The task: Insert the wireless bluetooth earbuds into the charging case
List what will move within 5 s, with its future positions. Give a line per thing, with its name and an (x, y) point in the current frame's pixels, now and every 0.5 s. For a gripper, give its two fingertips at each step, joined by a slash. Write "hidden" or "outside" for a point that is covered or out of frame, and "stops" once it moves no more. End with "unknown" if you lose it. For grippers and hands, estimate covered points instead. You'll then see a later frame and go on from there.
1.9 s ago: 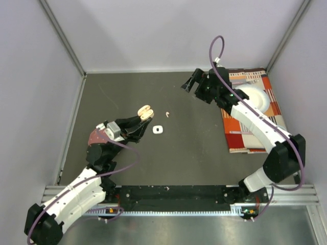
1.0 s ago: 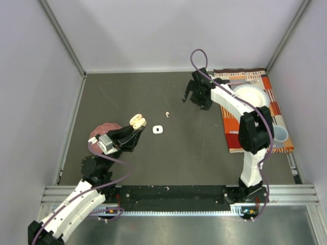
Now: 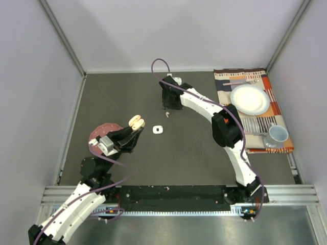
beige charging case: (136, 122) (137, 122) (138, 122) (137, 121) (137, 121) (137, 121) (137, 121) (137, 121) (138, 121) (139, 121) (143, 122)
robot's left gripper: (139, 123)/(142, 127) (139, 123)/(142, 126) (140, 123)/(143, 126) (140, 122)/(143, 125) (139, 122)/(142, 125) (139, 122)/(142, 125) (139, 122)/(142, 125) (139, 122)/(142, 125) (139, 122)/(143, 125) (141, 122)/(144, 125) (145, 123)/(148, 126)
robot's right gripper: (166, 109)/(175, 109) (167, 111)/(174, 111) (165, 111)/(172, 111) (166, 113)/(171, 113) (166, 113)/(170, 113) (166, 113)/(170, 113) (167, 113)/(170, 113) (167, 113)/(169, 113) (173, 112)/(175, 112) (181, 100)/(183, 101) (172, 103)/(174, 103)

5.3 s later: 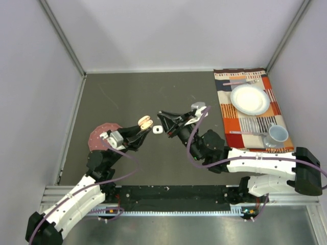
beige earbud: (159, 112) (152, 118) hidden hidden hidden hidden hidden hidden hidden hidden hidden
robot's right gripper: (159, 112)/(161, 111) (152, 117)/(154, 115) (144, 121)/(146, 120) (142, 121)/(144, 120) (143, 120)/(145, 119) (142, 121)/(144, 120) (142, 123)/(144, 122) (143, 124)/(144, 123) (142, 124)/(144, 123) (142, 125)/(144, 123) (139, 127)/(145, 123)

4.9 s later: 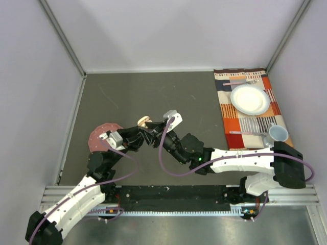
beige charging case: (145, 122) (144, 122) (144, 122) (144, 123) (150, 126) (161, 132) (166, 134) (167, 131) (166, 129) (167, 127) (175, 124)
beige earbud: hidden hidden hidden (144, 126) (148, 129) (159, 135) (163, 136) (164, 133) hidden hidden hidden
robot's left gripper: (147, 124)/(150, 128) (146, 124)/(149, 127) (146, 124)/(149, 127) (146, 124)/(149, 127) (150, 127)/(152, 131) (164, 135)/(165, 140) (167, 135)/(168, 140) (168, 132)/(169, 136) (167, 129)/(168, 134) (166, 127)/(168, 130) (175, 125)/(177, 127)
robot's right gripper: (139, 127)/(145, 123) (137, 127)/(144, 122) (138, 123)/(147, 115) (145, 110)/(164, 102) (204, 83)/(217, 91) (189, 105)/(202, 110) (173, 109)/(186, 111) (167, 115)/(179, 113) (166, 123)/(178, 117) (178, 109)/(195, 107) (201, 103)/(219, 107)

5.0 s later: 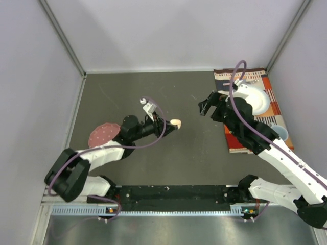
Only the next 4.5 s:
beige charging case: (175, 124) (181, 131) (183, 133) stops
robot's left gripper: (175, 125)/(177, 127) (181, 132)/(183, 132) (183, 135)/(185, 134) (184, 135)/(186, 135) (183, 135)/(186, 135) (181, 134)/(187, 133) (172, 134)/(180, 134) (157, 117)/(172, 119) (122, 111)/(140, 111) (110, 117)/(127, 114)
robot's right gripper: (200, 103)/(218, 107) (207, 102)/(224, 108) (207, 102)/(225, 108) (206, 103)/(223, 109) (206, 102)/(222, 108) (206, 103)/(223, 109) (207, 104)/(223, 110) (208, 104)/(225, 110) (212, 111)/(229, 117) (206, 109)/(222, 113)

